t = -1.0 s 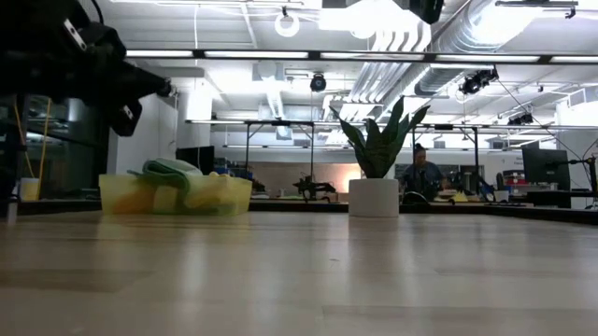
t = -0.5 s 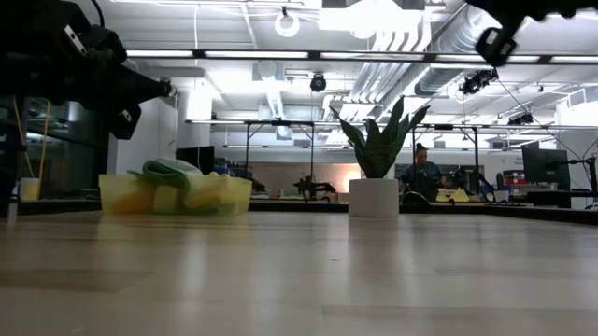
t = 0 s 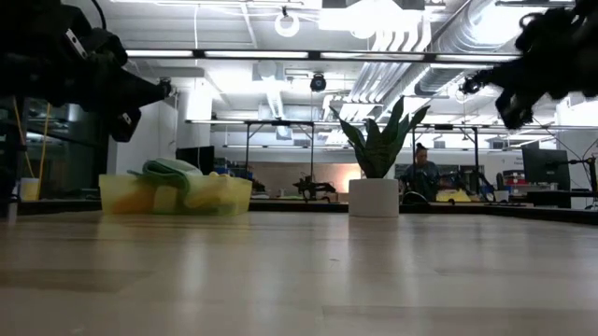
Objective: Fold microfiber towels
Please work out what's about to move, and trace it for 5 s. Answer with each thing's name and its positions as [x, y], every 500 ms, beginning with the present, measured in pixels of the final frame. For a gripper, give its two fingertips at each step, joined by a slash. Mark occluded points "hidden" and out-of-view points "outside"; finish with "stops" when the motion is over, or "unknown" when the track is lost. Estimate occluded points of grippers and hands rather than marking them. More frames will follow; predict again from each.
robot's left gripper: [164, 93]/[164, 93] [165, 95]/[165, 95] [153, 63]/[153, 63] [137, 30]/[137, 30] stops
robot's right gripper: [481, 73]/[481, 73] [470, 90]/[470, 90] [472, 82]/[472, 82] stops

